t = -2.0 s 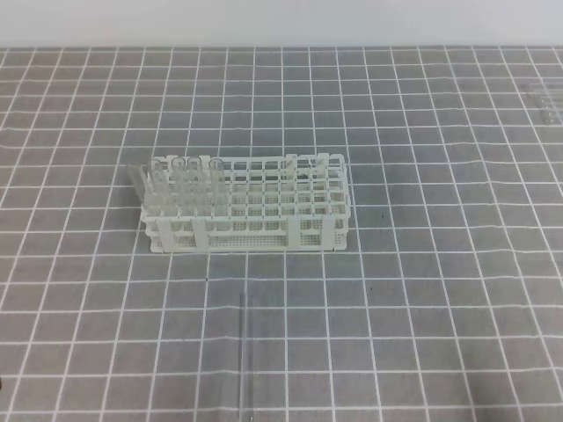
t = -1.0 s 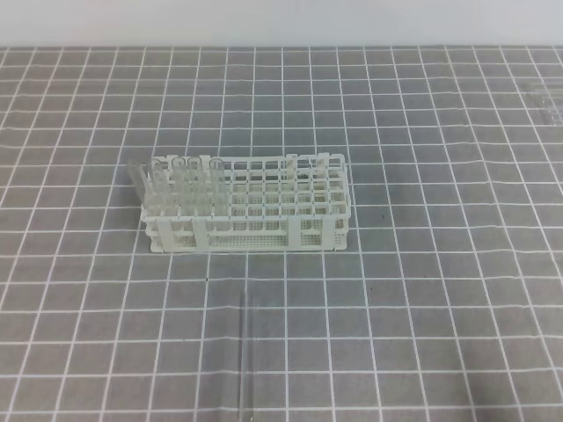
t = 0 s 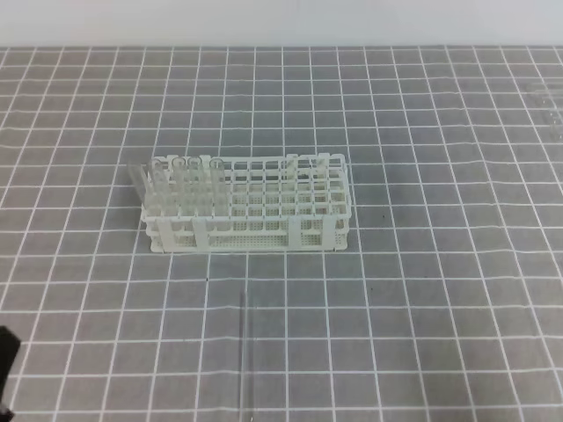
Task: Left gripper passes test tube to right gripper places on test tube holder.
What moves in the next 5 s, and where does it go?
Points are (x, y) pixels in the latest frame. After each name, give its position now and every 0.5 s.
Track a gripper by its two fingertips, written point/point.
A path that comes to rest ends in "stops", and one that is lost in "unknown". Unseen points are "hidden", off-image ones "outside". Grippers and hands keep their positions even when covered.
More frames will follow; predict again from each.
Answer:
clear glass test tube: (248, 357) (248, 357) (248, 357) (248, 357) (248, 357) (246, 357) (244, 357) (239, 352) (234, 340) (230, 302) (226, 244)
left gripper: (5, 329)/(17, 340) (100, 303)/(101, 317) (203, 291)/(211, 299) (263, 354)/(307, 332) (270, 363)/(314, 340) (242, 367)/(285, 364) (222, 371)/(259, 382) (226, 369)/(250, 379) (225, 362)/(244, 370) (223, 326)/(241, 333) (220, 269)/(239, 278)

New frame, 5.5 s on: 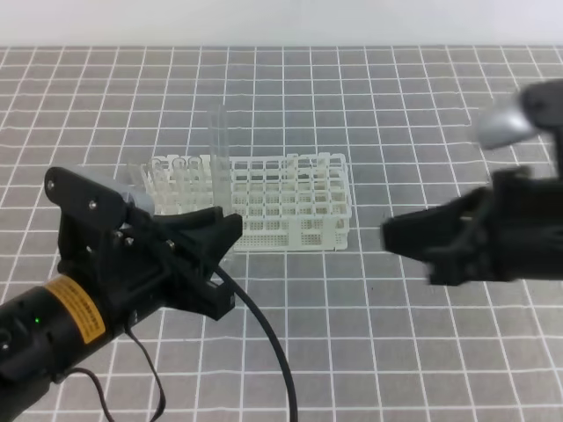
clear glass test tube: (222, 187) (222, 187) (232, 200) (247, 194) (263, 188) (267, 190) (268, 195) (268, 196) (272, 194) (292, 191) (302, 194)
left gripper: (217, 213)/(238, 222) (217, 213)/(238, 222) (226, 225)/(245, 236) (240, 217)/(259, 228) (253, 209)/(272, 221) (257, 211)/(276, 223) (259, 215)/(278, 227) (259, 216)/(279, 229) (246, 205)/(285, 229) (145, 225)/(176, 250) (70, 282)/(86, 300)
right gripper: (384, 239)/(389, 224) (351, 174)/(360, 160) (325, 184)/(337, 170) (284, 169)/(318, 145) (242, 155)/(299, 120) (231, 147)/(280, 117) (228, 140)/(263, 120) (227, 137)/(252, 123) (234, 135)/(256, 122) (251, 133)/(273, 120) (258, 137)/(279, 123)

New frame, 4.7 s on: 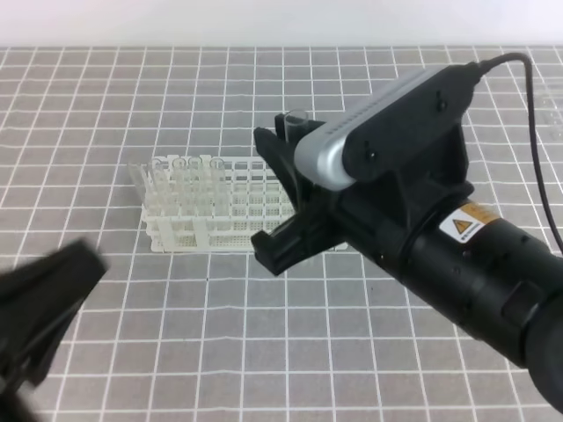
clear glass test tube: (304, 191) (301, 196) (299, 200) (308, 196) (308, 185) (246, 149) (236, 140) (238, 143) stops
left gripper: (83, 244)/(101, 265) (61, 308)/(76, 323) (43, 360)/(56, 369) (43, 360)/(56, 369) (42, 359)/(55, 369) (38, 359)/(52, 368) stops
right gripper: (259, 134)/(281, 120) (257, 140)/(278, 126) (255, 145)/(275, 131) (266, 142)/(286, 128) (268, 131)/(287, 118) (208, 97)/(225, 86) (204, 90)/(219, 79) (211, 95)/(226, 86) (213, 106)/(227, 97) (212, 103)/(227, 95) (212, 101)/(227, 93)

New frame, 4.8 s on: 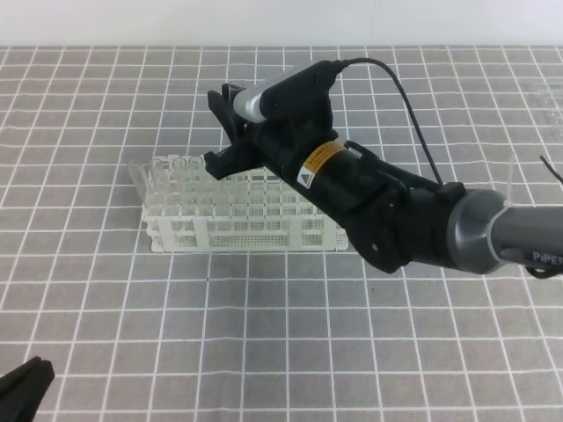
clear glass test tube: (239, 142) (239, 154) (236, 159) (236, 163) (237, 178) (238, 193) stops
right gripper: (212, 96)/(227, 88) (213, 109)/(228, 101) (208, 116)/(223, 107) (208, 120)/(222, 112) (205, 123)/(226, 110) (201, 126)/(230, 109) (257, 46)/(271, 35) (436, 197)/(448, 182) outside outside outside

